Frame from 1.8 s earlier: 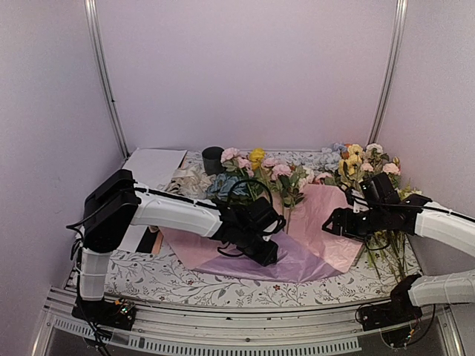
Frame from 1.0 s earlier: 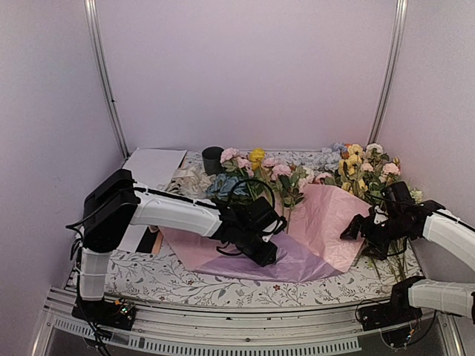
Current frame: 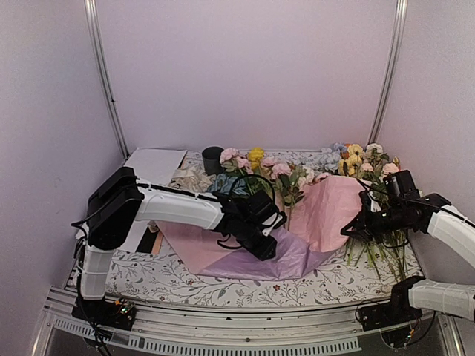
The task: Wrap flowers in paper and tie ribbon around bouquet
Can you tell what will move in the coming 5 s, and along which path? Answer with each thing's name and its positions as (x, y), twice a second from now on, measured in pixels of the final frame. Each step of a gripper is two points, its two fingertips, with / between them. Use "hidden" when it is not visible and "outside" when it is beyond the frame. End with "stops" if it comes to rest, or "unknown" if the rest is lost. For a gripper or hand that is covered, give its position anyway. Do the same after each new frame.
pink and purple wrapping paper: (260, 230) (249, 230) (243, 231) (239, 233) (239, 233) (235, 232) stops
robot's left gripper: (264, 249)/(272, 255) (266, 248)/(274, 253) (264, 247)/(272, 251) (259, 233)/(269, 237) (236, 255)/(246, 259) (243, 252)/(251, 255) (238, 242)/(250, 249) (238, 178)/(253, 179) (252, 198)/(265, 200) (256, 203)/(256, 203) (253, 203)/(253, 203)
robot's right gripper: (342, 232)/(343, 232) (300, 223)/(301, 224) (277, 235)/(277, 235) (276, 241)/(277, 241) (274, 238)/(275, 238) (255, 236)/(255, 236) (252, 247)/(252, 247) (251, 247)/(251, 247) (251, 248)/(252, 248) (248, 243)/(257, 242) (269, 251)/(275, 250)

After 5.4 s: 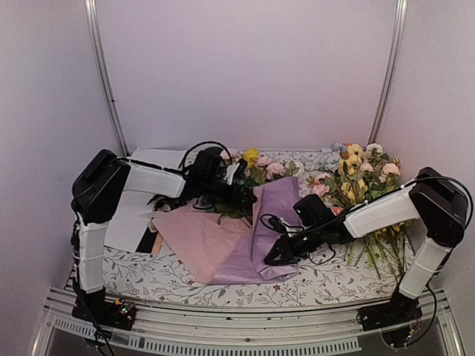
robot's left gripper: (246, 198)/(255, 199) (241, 201)/(253, 204) (235, 222)/(249, 224) (247, 210)/(247, 210) (237, 221)/(237, 221) (240, 207)/(240, 207) (236, 208)/(238, 208) (214, 195)/(228, 198) (231, 248)/(245, 252) (245, 251)/(245, 251) (235, 257)/(235, 257)
robot's right gripper: (266, 261)/(270, 261) (263, 261)/(268, 262) (262, 259)/(266, 260) (263, 254)/(268, 255) (275, 258)/(281, 259) (271, 253)/(275, 253) (268, 267)/(271, 267) (267, 268)/(270, 267) (267, 268)/(271, 268) (266, 267)/(274, 267) (283, 272)/(292, 271)

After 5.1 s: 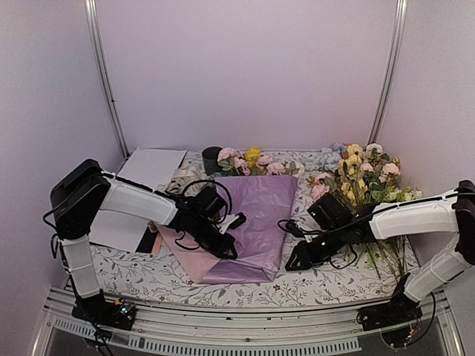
robot's left gripper: (235, 257)/(235, 257) (235, 256)/(235, 256) (234, 255)/(234, 255) (232, 253)/(235, 254) (244, 240)/(244, 240) (230, 281)/(230, 281) (197, 286)/(200, 287) (167, 256)/(183, 252) (180, 250)/(189, 246) (202, 227)/(202, 227) (165, 231)/(181, 226)
robot's right gripper: (286, 268)/(292, 267) (264, 270)/(265, 270) (284, 274)/(286, 274) (256, 267)/(257, 267) stops

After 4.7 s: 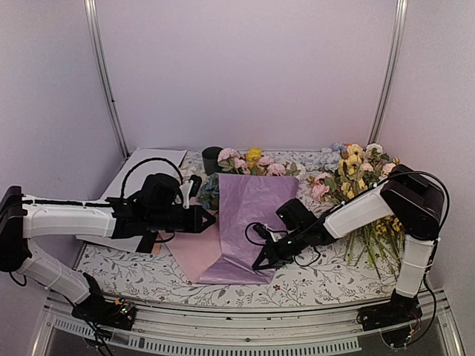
pink and purple wrapping paper: (231, 227) (231, 227) (233, 227) (244, 225) (256, 222) (262, 221) (263, 220) (264, 220) (270, 220) (274, 221) (275, 222)
pink, yellow and blue flower bouquet: (253, 194) (253, 194) (253, 194) (257, 193) (261, 193) (263, 193) (264, 192) (264, 192) (267, 193) stops
robot's left gripper: (212, 220)/(214, 220) (158, 241)/(174, 232) (182, 237)/(182, 237) (222, 194)/(222, 194) (264, 195)/(264, 195) (266, 219)/(266, 219) (265, 220)/(265, 220) (266, 210)/(266, 210) (283, 217)/(283, 217) (289, 217)/(289, 217) (279, 227)/(279, 227)
robot's right gripper: (255, 269)/(255, 269) (255, 269)/(255, 269) (255, 269)/(255, 269) (254, 270)/(254, 270) (254, 270)/(255, 270) (260, 264)/(261, 264) (277, 252)/(278, 253) (275, 252)/(276, 252) (274, 251)/(274, 251) (290, 239)/(291, 240) (306, 220)/(310, 225)

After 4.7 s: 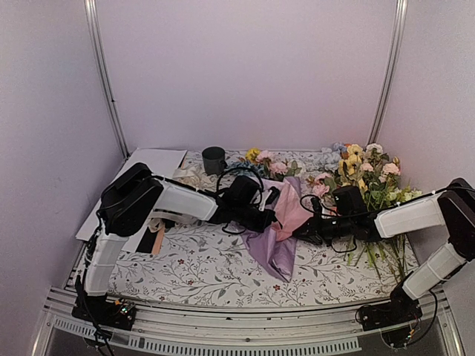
robot's left gripper: (279, 228)/(279, 228) (279, 227)/(279, 227) (278, 227)/(278, 227) (278, 226)/(278, 226) (271, 222)/(271, 222) (275, 216)/(275, 216) (279, 226)/(279, 226) (280, 227)/(280, 227) (280, 227)/(280, 227) (279, 227)/(280, 227) (274, 218)/(284, 223)
robot's right gripper: (293, 233)/(295, 235) (312, 191)/(321, 198) (300, 202)/(312, 206) (300, 209)/(301, 210) (289, 193)/(289, 193) (280, 193)/(280, 193) (273, 198)/(273, 198) (291, 165)/(299, 171) (286, 184)/(296, 190) (288, 187)/(288, 187) (292, 197)/(292, 197)

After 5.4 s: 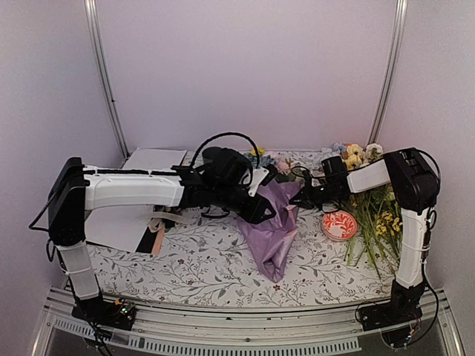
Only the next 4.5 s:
red and white patterned bowl: (339, 225) (339, 225) (339, 225) (339, 225) (341, 224) (336, 226) (330, 229) (330, 229) (335, 226) (338, 224)
robot's left gripper: (265, 209)/(274, 215) (280, 242)/(288, 252) (276, 257)/(282, 267) (274, 259)/(280, 269) (273, 260)/(279, 270) stops
robot's right gripper: (291, 202)/(291, 202) (290, 200)/(290, 200) (289, 197)/(291, 198) (294, 186)/(310, 193) (292, 229)/(308, 236) (281, 233)/(295, 240) (283, 229)/(298, 237) (296, 218)/(312, 225) (305, 212)/(320, 218) (284, 234)/(299, 241)

